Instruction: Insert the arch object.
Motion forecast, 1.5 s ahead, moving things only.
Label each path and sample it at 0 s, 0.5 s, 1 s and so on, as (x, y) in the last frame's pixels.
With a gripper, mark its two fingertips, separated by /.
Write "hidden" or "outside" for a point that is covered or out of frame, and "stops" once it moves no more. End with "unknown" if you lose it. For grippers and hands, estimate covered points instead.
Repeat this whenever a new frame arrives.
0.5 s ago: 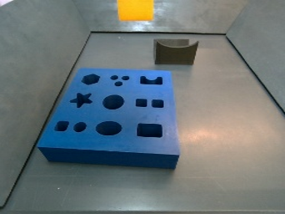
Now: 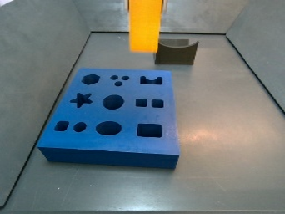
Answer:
yellow arch block: (145, 21) (146, 44) (151, 59) (153, 62)
robot gripper: (127, 11)/(164, 12) (130, 41)/(162, 42) (137, 57)/(166, 58) (139, 59)/(168, 61)

